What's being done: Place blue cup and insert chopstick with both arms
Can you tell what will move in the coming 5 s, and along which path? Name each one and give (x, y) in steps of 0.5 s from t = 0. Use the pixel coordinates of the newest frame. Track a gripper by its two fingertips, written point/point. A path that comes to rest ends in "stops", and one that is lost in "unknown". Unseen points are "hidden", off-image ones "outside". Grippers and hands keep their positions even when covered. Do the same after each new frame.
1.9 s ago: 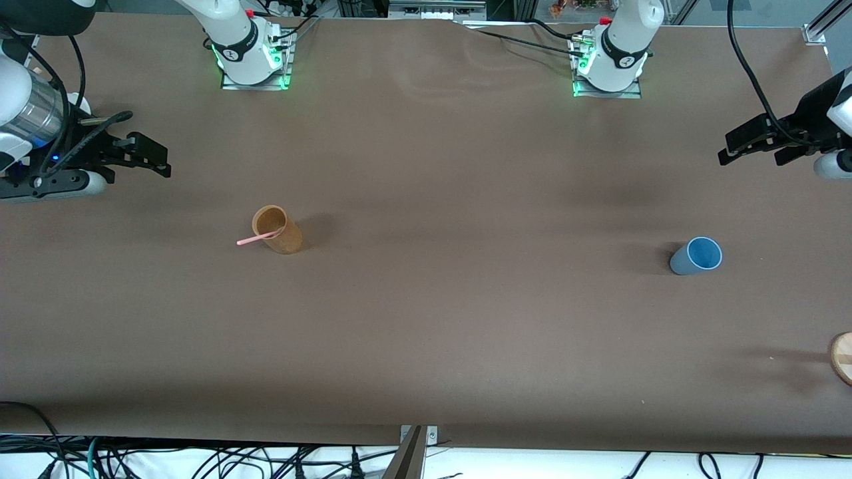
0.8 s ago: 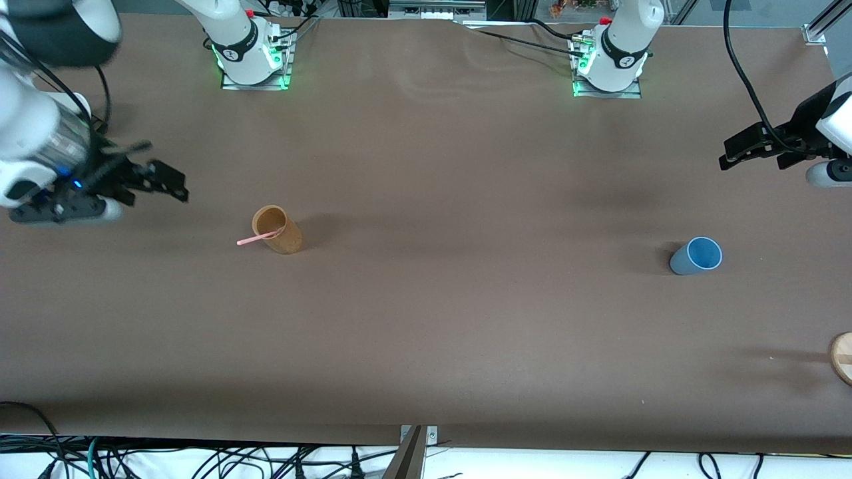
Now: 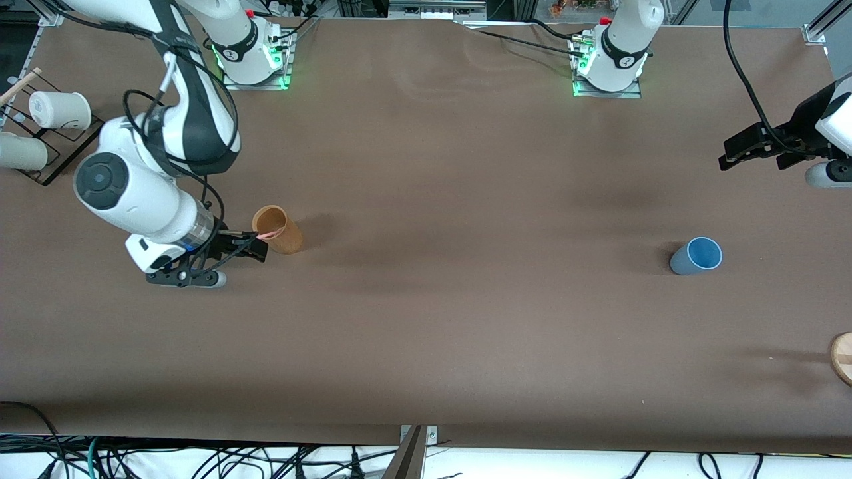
blue cup: (696, 255) (696, 255) (696, 255) (696, 255) (696, 255) (696, 255) (696, 255) (696, 255) (695, 254) (694, 253) (670, 253)
pink chopstick: (262, 237) (262, 237) (262, 237) (262, 237) (262, 237) (262, 237) (262, 237) (261, 236) (258, 234) (256, 232) (246, 224)
robot's left gripper: (723, 164)/(776, 163) (719, 168)/(772, 167) (689, 202)/(736, 200) (673, 238)/(717, 235) (663, 252)/(704, 252) (654, 255)/(692, 254) (658, 252)/(696, 252) (655, 248)/(692, 249) (660, 248)/(695, 247) (669, 249)/(680, 249) (676, 255)/(678, 255)
robot's right gripper: (221, 256)/(261, 258) (231, 252)/(268, 255) (228, 242)/(265, 245) (238, 239)/(267, 242) (252, 242)/(256, 242) (253, 242)/(256, 242) (253, 242)/(256, 242) (252, 242)/(255, 242) (252, 242)/(255, 242) (252, 243)/(255, 243) (234, 229)/(238, 229)

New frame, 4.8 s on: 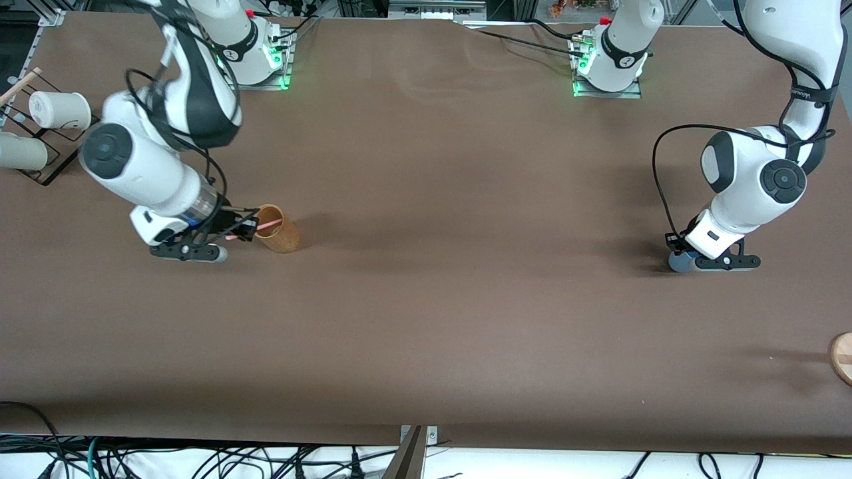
blue cup: (694, 253) (626, 253) (559, 254) hidden hidden hidden hidden (451, 238) stops
pink chopstick: (254, 230) (231, 213) (208, 197) (222, 196) (241, 199) (260, 201) (315, 212) (374, 219) (395, 221) (414, 222) (429, 225)
robot's left gripper: (676, 252)/(678, 251) (643, 261)/(646, 261) (546, 251)/(548, 251) (465, 240)/(467, 240) (440, 239)/(442, 239) (437, 241)/(450, 239) (424, 237)/(459, 231) (456, 237)/(495, 228) (586, 240)/(631, 241) (666, 222)/(719, 227) (699, 216)/(751, 216)
robot's right gripper: (245, 236)/(248, 237) (206, 210)/(210, 211) (196, 204)/(200, 204) (204, 202)/(208, 203) (218, 201)/(223, 202) (244, 208)/(249, 209) (299, 223)/(303, 224) (365, 226)/(369, 227) (394, 229)/(398, 230) (417, 224)/(420, 225) (419, 231)/(423, 232)

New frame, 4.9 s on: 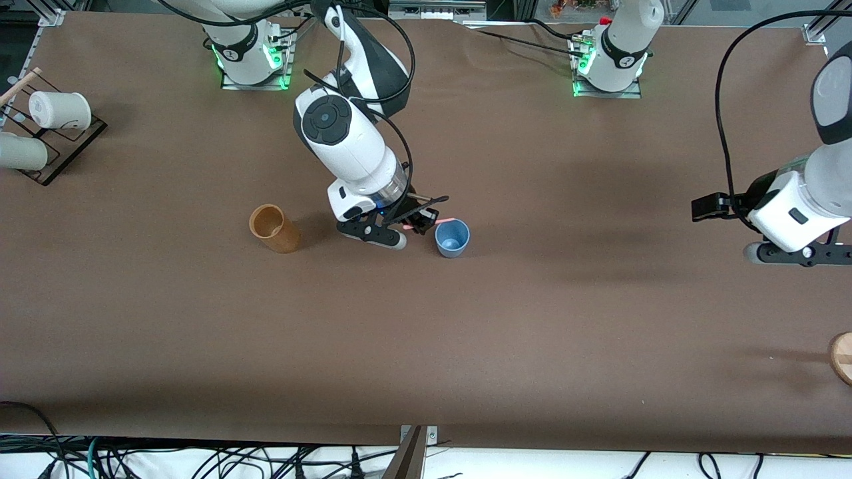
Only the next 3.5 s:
pink chopstick: (429, 224) (429, 229) (429, 235) (433, 241) (445, 247) stops
robot's left gripper: (696, 215)/(748, 216) (700, 205)/(750, 205) (682, 190)/(731, 192) stops
robot's right gripper: (419, 230)/(423, 231) (420, 233)/(423, 234) (419, 240)/(422, 241) (418, 245)/(422, 246) (394, 240)/(425, 248) (301, 237)/(346, 250) (194, 208)/(247, 213) (114, 159)/(169, 159)

